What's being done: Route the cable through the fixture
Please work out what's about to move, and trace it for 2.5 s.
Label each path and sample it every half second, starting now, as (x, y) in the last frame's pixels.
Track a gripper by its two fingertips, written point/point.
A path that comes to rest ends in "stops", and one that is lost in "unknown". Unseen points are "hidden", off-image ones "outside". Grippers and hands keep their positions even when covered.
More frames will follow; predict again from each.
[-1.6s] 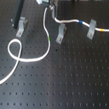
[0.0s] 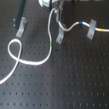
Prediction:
white cable with colored bands: (51, 44) (50, 43) (50, 42) (50, 42) (49, 43) (48, 43)
robot gripper: (58, 22)/(60, 21) (58, 22)/(60, 21) (60, 23)/(62, 22) (59, 23)/(61, 22) (57, 23)/(59, 22) (55, 25)/(57, 24)

